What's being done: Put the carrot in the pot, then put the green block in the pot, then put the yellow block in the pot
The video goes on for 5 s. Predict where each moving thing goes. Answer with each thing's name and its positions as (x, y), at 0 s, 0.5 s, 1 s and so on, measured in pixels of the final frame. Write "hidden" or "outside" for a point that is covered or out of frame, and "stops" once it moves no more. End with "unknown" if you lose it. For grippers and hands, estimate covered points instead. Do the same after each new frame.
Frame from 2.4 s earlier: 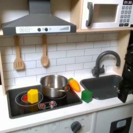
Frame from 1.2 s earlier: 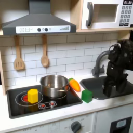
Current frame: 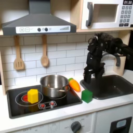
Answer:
gripper: (93, 78) (93, 78) (93, 78) (88, 76) (85, 77) (82, 78) (78, 80) (78, 81) (78, 82) (77, 84) (77, 84)

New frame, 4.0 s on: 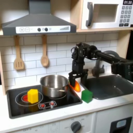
gripper: (78, 82) (77, 84) (77, 84) (77, 86) (77, 86) (79, 82) (80, 82) (79, 82) (76, 83) (76, 85) (77, 87)

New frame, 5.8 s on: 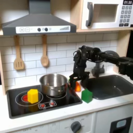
steel pot: (53, 85) (53, 85) (53, 85) (53, 85) (53, 85) (53, 85) (53, 85) (53, 85) (53, 85) (52, 84) (50, 84)
gripper: (78, 85) (79, 86) (79, 87) (78, 88) (78, 88) (81, 86) (80, 85) (76, 85) (76, 85) (75, 84) (72, 83)

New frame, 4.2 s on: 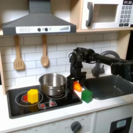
orange toy carrot: (75, 85) (74, 84) (73, 83) (74, 83) (75, 84) (74, 83) stops
steel pot: (53, 85) (51, 84) (50, 84) stops
gripper: (76, 85) (74, 84) (72, 84) (76, 87) (78, 87) (76, 85) (75, 81) (74, 84) (75, 84) stops

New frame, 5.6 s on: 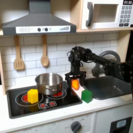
orange toy carrot: (75, 83) (75, 83) (77, 82) (78, 80) (76, 76) (72, 72) (65, 73) (60, 75) (57, 76) (53, 80) (49, 83)
gripper: (75, 83) (75, 84) (77, 85) (80, 78) (76, 77) (71, 74) (64, 73) (59, 77) (56, 77) (55, 77) (57, 77)

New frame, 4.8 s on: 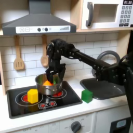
gripper: (56, 77) (63, 74) (73, 75) (79, 79) (85, 83) (88, 85) (87, 87) (88, 89) (88, 91) (88, 94) (87, 96)

